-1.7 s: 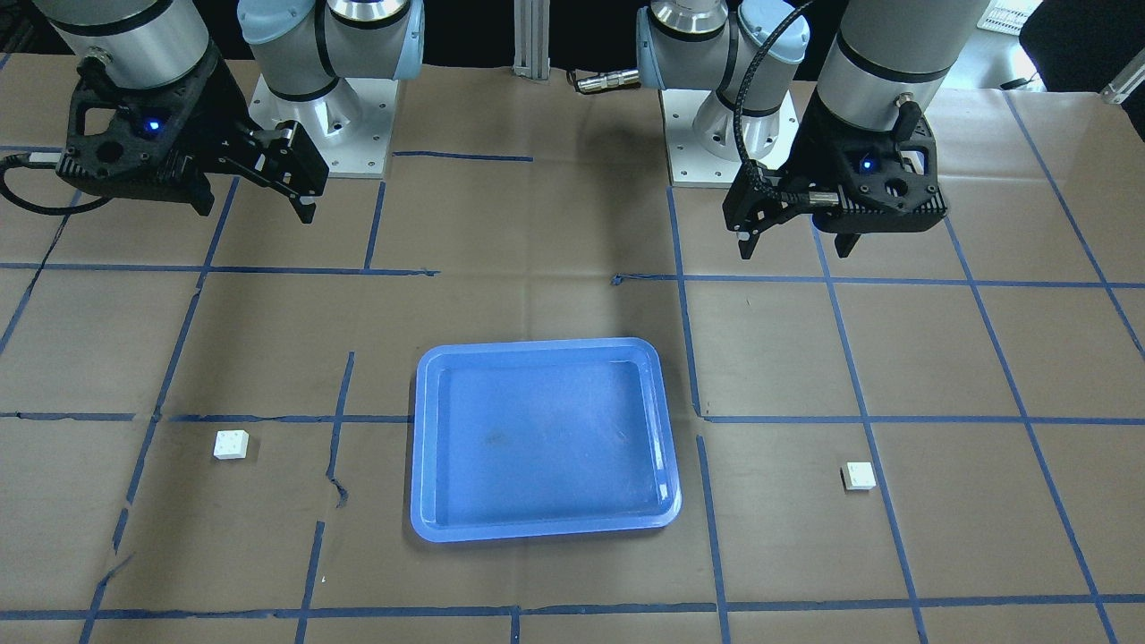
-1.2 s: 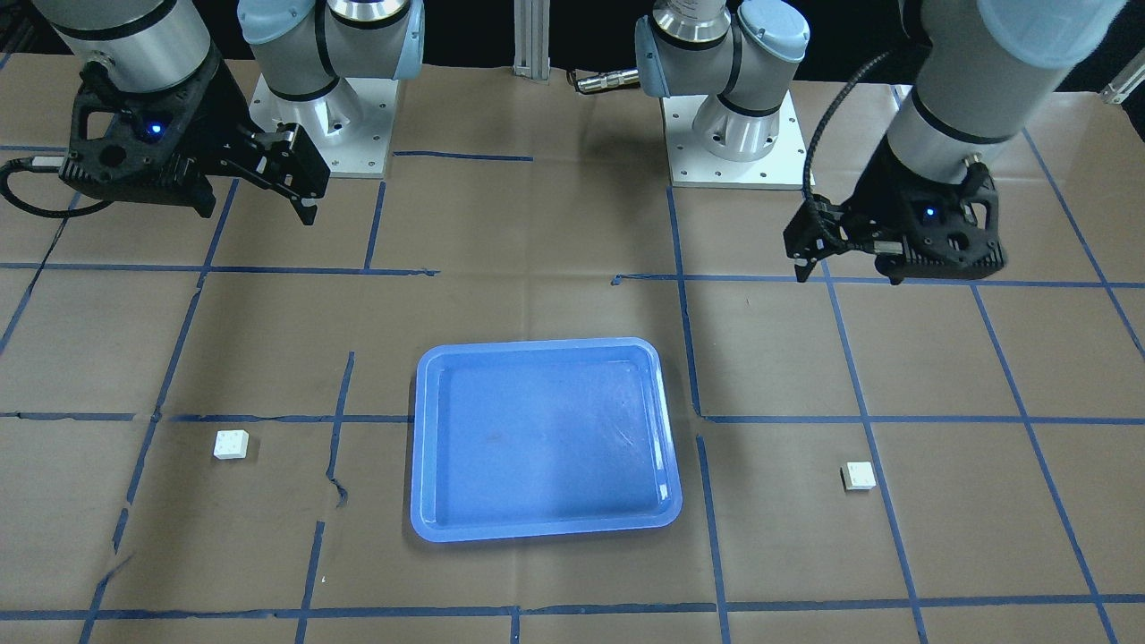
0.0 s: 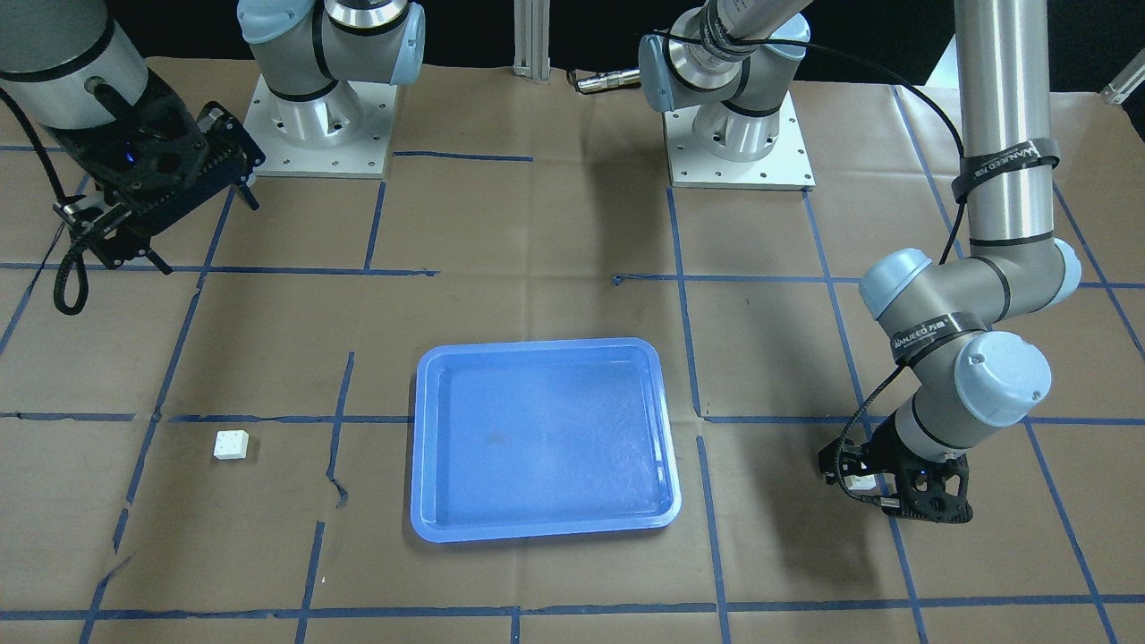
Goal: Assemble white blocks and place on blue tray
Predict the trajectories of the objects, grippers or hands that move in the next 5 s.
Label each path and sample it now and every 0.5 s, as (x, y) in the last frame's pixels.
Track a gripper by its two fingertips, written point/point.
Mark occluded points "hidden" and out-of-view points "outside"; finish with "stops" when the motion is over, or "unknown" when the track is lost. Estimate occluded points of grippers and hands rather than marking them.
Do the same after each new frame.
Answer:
white block: (231, 444) (231, 444) (231, 444) (231, 444) (231, 444) (231, 444) (231, 444) (231, 444) (222, 440) (279, 425) (373, 404)
white block: (859, 476) hidden hidden (614, 433) (601, 431) (576, 428) hidden (572, 426) stops
robot's left gripper: (893, 483)/(830, 476) (870, 486)/(839, 482) (823, 488)/(797, 480) (662, 468)/(649, 445) (573, 435)/(575, 412) (565, 437)/(567, 414) (571, 446)/(576, 400) (659, 382)/(653, 314) (749, 260)/(715, 193) (810, 234)/(733, 199) (826, 216)/(740, 215)
robot's right gripper: (250, 207)/(169, 264) (165, 228)/(118, 306) (114, 274)/(95, 354) (138, 338)/(127, 410) (186, 388)/(170, 457) (220, 418)/(204, 484) (227, 413)/(216, 477) (233, 416)/(227, 463) (230, 428)/(226, 453) (230, 416)/(225, 441) (351, 391)/(351, 417)

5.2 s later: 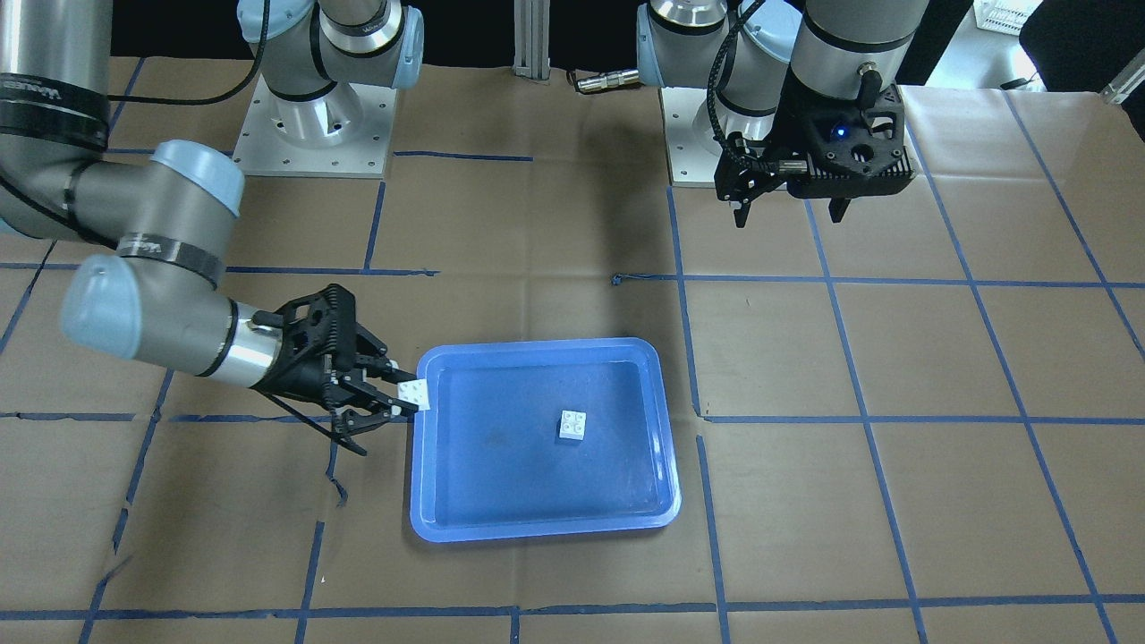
white block: (413, 395) (506, 406) (528, 411) (541, 412) (545, 412) (547, 412) (549, 413) stops
robot's right gripper: (411, 385)/(412, 410) (509, 394)/(508, 418) (534, 406)/(532, 429) (545, 399)/(542, 422) (548, 400)/(545, 423) (550, 400)/(548, 423) (551, 401)/(548, 423) (551, 402)/(549, 424) (551, 409)/(549, 431) stops

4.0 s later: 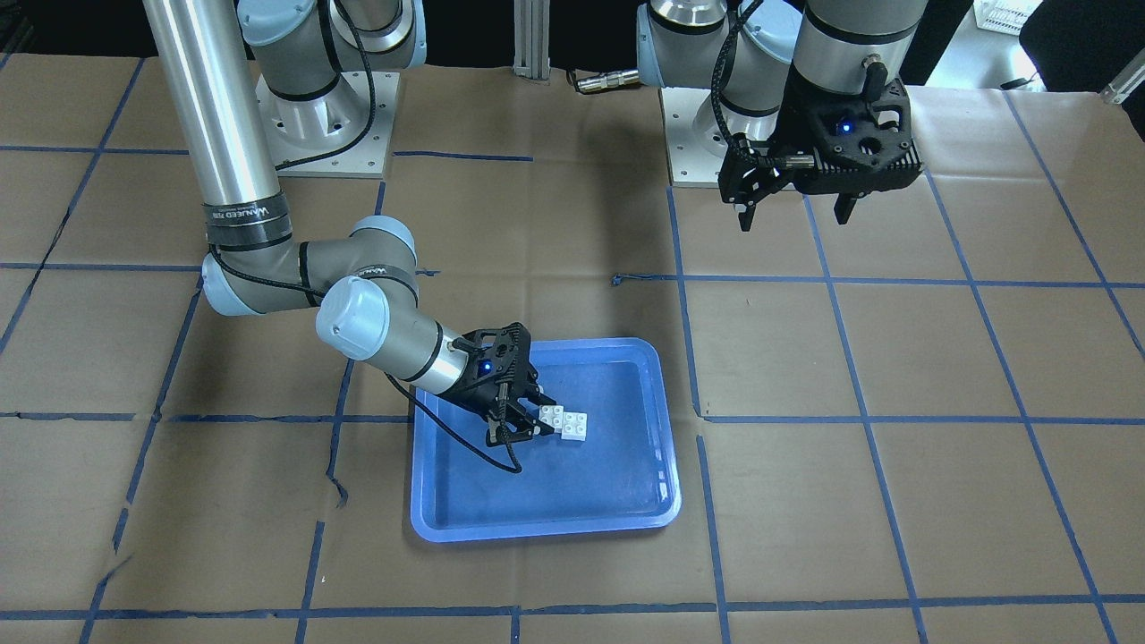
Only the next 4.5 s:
robot's right gripper: (551, 409)/(549, 431) (551, 411)/(549, 433) (552, 413)/(549, 436) (552, 413)/(549, 436) (552, 412)/(548, 438) (552, 408)/(547, 442) (547, 409)/(534, 471) (504, 398)/(479, 467) (391, 361)/(340, 429) (292, 281)/(201, 315)

